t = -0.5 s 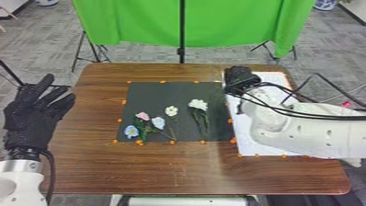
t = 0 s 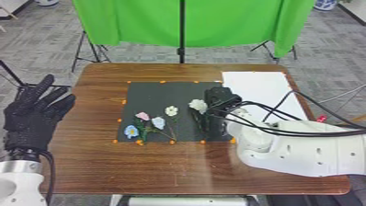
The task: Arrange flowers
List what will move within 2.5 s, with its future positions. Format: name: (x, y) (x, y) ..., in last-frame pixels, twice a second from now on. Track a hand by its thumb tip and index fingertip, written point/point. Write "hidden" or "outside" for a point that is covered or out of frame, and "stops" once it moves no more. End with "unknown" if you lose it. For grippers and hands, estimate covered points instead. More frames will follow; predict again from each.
left black-gloved robot hand: (73, 98)/(51, 77) (74, 97)/(51, 77) (74, 98)/(53, 78) (73, 100)/(51, 80) (71, 102)/(49, 82) (61, 108)/(38, 89)
right black-gloved robot hand: (208, 113)/(208, 106) (207, 116)/(208, 108) (208, 116)/(210, 106) (206, 103)/(206, 94) (204, 90)/(201, 83) (242, 90)/(246, 72)

